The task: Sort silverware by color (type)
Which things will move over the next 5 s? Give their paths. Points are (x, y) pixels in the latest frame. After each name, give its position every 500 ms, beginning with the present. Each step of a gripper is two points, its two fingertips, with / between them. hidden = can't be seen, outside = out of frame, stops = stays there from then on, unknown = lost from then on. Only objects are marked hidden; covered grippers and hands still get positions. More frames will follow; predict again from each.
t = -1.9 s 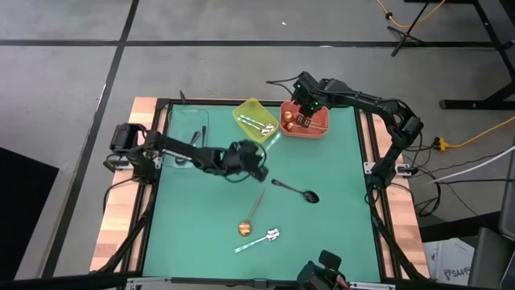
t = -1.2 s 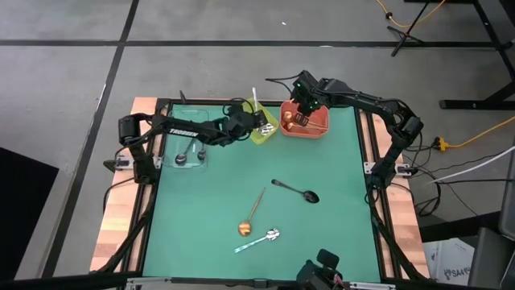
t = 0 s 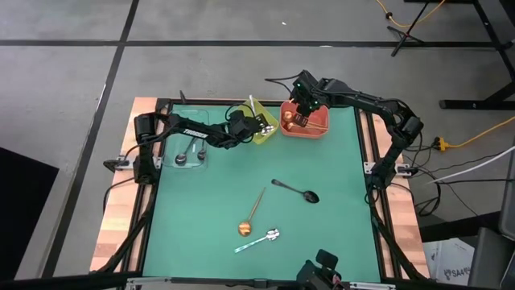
robot's left gripper: (258, 121)/(258, 121) (257, 122)/(258, 122) (256, 122)/(260, 121) (259, 119)/(262, 118) (261, 114)/(265, 115) (270, 135)/(274, 139) (271, 160)/(274, 164) (271, 165)/(273, 169) (270, 165)/(273, 169) (270, 165)/(273, 169) (263, 159)/(265, 164)
robot's right gripper: (300, 111)/(301, 107) (300, 111)/(301, 107) (300, 111)/(301, 107) (302, 112)/(304, 109) (306, 111)/(308, 107) (306, 149)/(307, 145) (305, 184)/(305, 180) (298, 192)/(298, 187) (299, 194)/(299, 190) (297, 194)/(298, 192) (294, 193)/(294, 193)

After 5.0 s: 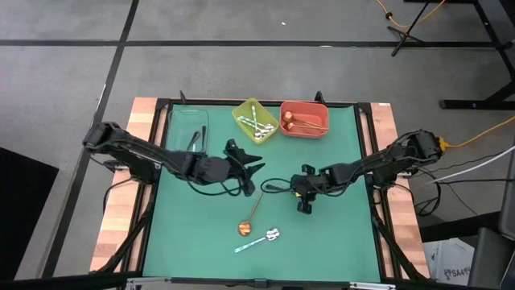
black spoon: (290, 191) (264, 179) (258, 171) stops
robot's left gripper: (263, 159)/(265, 164) (236, 158)/(237, 163) (238, 165)/(240, 170) (254, 171)/(255, 177) (257, 170)/(259, 176) (258, 170)/(259, 176) (258, 169)/(259, 175) (258, 168)/(259, 173) stops
robot's right gripper: (294, 193)/(294, 193) (266, 182)/(266, 182) (258, 172)/(258, 172) (258, 171)/(258, 171) (258, 176)/(258, 176) (258, 176)/(258, 176) (258, 176)/(258, 176) (258, 176)/(258, 176) stops

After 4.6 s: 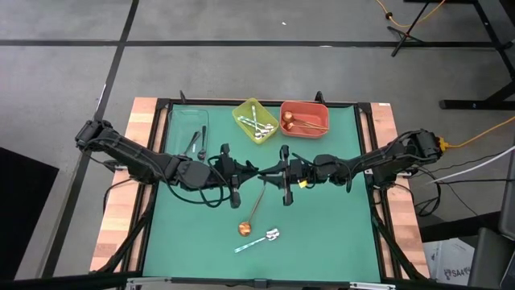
black spoon: (258, 172) (258, 171) (251, 160) (244, 147) (213, 125) (192, 133) (189, 139) (186, 145) stops
robot's left gripper: (259, 170)/(259, 170) (258, 168)/(258, 169) (258, 166)/(258, 167) (248, 147)/(248, 148) (216, 109)/(216, 109) (191, 117)/(192, 117) (186, 132)/(186, 132) (186, 137)/(187, 138) (186, 139)/(187, 139) (188, 138)/(189, 138) (195, 130)/(196, 131)
robot's right gripper: (258, 177)/(258, 174) (258, 178)/(258, 172) (261, 173)/(261, 167) (270, 166)/(271, 160) (271, 169)/(272, 163) stops

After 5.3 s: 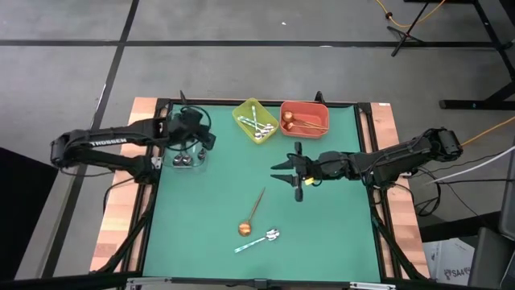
copper spoon: (252, 214) (252, 214) (252, 214) (252, 214) (252, 214) (254, 215) (256, 215) (257, 216) (257, 216) (253, 205) (255, 203)
robot's left gripper: (209, 128)/(210, 128) (227, 150)/(227, 150) (232, 166)/(232, 167) stops
robot's right gripper: (271, 174)/(271, 168) (270, 182)/(269, 176) (253, 197)/(252, 191) (253, 208)/(251, 203) (254, 213)/(252, 208) (257, 213)/(254, 208) (259, 213)/(257, 208) (262, 212)/(259, 208) (261, 211)/(260, 209) (257, 202)/(257, 200) (259, 201)/(258, 198)

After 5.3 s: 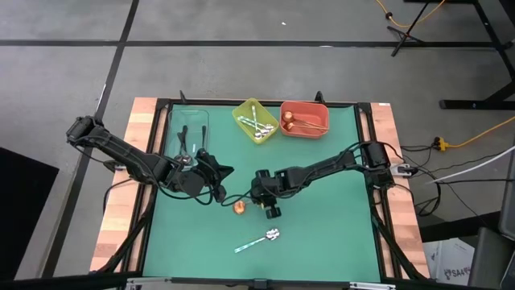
copper spoon: (255, 202) (255, 203) (259, 202) (264, 199) (280, 176) (294, 149) (308, 123) (310, 120) (309, 125) stops
robot's left gripper: (233, 168)/(234, 169) (233, 168)/(234, 169) (233, 168)/(234, 169) (233, 167)/(234, 168) (233, 166)/(233, 167) (233, 166)/(233, 167) (233, 166)/(233, 167) (233, 166)/(233, 167) (233, 165)/(233, 166) (233, 165)/(233, 166) (238, 174)/(240, 179)
robot's right gripper: (259, 202)/(258, 197) (259, 202)/(259, 202) (260, 202)/(260, 202) (267, 197)/(267, 197) (286, 173)/(286, 173) (305, 135)/(305, 135) (316, 112)/(316, 112) (313, 124)/(313, 124) stops

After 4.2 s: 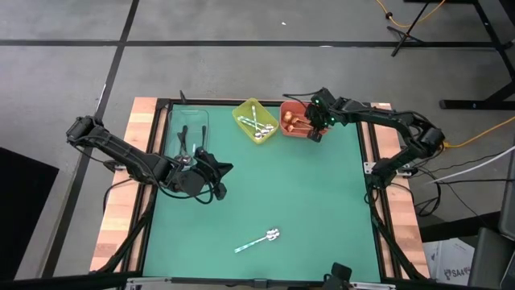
silver spoon with teal patterned handle: (258, 241) (258, 241) (258, 241) (258, 241) (258, 241) (258, 241) (258, 241) (259, 241) (259, 240) (263, 234) (276, 218)
robot's left gripper: (233, 165)/(233, 166) (234, 170)/(235, 171) (250, 189)/(251, 197) (256, 222)/(256, 229) (259, 239)/(259, 245) (255, 237)/(254, 243) (251, 241)/(251, 247) (246, 240)/(246, 247) (246, 240)/(246, 242) (252, 234)/(252, 235) (266, 218)/(266, 219)

